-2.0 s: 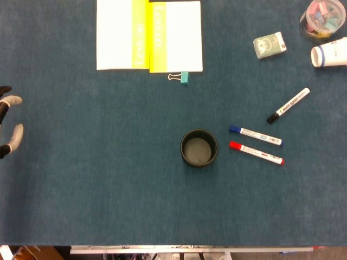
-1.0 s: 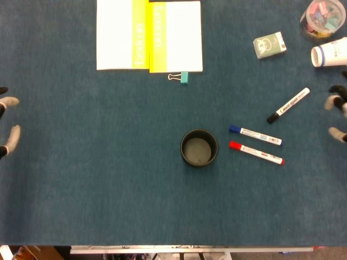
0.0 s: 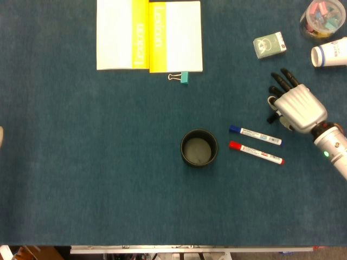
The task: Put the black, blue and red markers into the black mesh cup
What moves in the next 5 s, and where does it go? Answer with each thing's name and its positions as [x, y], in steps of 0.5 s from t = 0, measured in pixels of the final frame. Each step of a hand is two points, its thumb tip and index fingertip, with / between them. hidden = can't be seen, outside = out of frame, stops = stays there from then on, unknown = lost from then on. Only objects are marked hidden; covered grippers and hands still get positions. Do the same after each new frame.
black-capped marker: [288, 106] [288, 105] [289, 105] [285, 105] [272, 103] [228, 132] [197, 151] [194, 150] [189, 143] stops
right robot hand: [281, 118]/[275, 109] [279, 115]/[274, 109] [279, 115]/[275, 110] [274, 116]/[271, 110] [259, 118]/[259, 109] [221, 146]/[220, 138] [195, 161]/[194, 153] [197, 155]/[187, 144] [210, 147]/[194, 124] [260, 133]/[251, 113] [266, 133]/[258, 118]

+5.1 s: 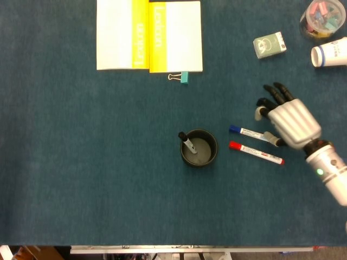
blue-capped marker: [256, 135] [254, 135] [252, 135] [249, 134] [244, 128] [244, 128] [244, 128] [242, 126] [241, 122] [230, 121] [200, 138]
right robot hand: [266, 134]/[258, 119] [251, 136]/[243, 121] [243, 139]/[236, 125] [240, 136]/[233, 125] [237, 128]/[234, 125] [235, 131]/[231, 126] [231, 131]/[228, 127] [229, 132]/[226, 126] [229, 129]/[226, 125] [220, 129]/[216, 123] [197, 144]/[191, 137]

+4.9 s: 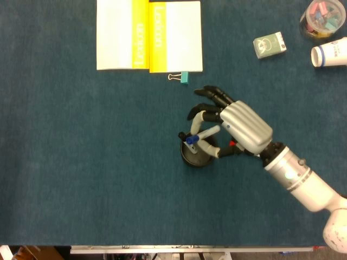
blue-capped marker: [203, 135] [189, 148] [189, 154] [194, 148] stops
right robot hand: [199, 141]/[194, 134] [188, 155]/[182, 148] [187, 160]/[181, 154] [199, 161]/[179, 128] [250, 153]/[233, 125] [257, 158]/[241, 133] [253, 160]/[237, 139] [247, 157]/[234, 142] [244, 157]/[232, 148] [254, 164]/[237, 149] [265, 163]/[246, 141]

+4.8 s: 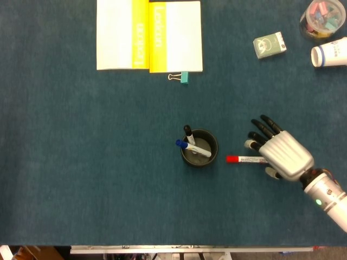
red-capped marker: [255, 160] [251, 154] [252, 155] [252, 155] [252, 156] [249, 149] [248, 146] [222, 154] [198, 159] [192, 156] [191, 153]
right robot hand: [267, 169]/[246, 146] [263, 155]/[245, 134] [247, 164]/[234, 148] [240, 161]/[232, 152] [238, 161]/[232, 155] [238, 159]/[233, 155] [236, 157]/[232, 151] [215, 162]/[210, 155] [194, 165]/[189, 158] [189, 162]/[179, 150] [201, 153]/[184, 125]

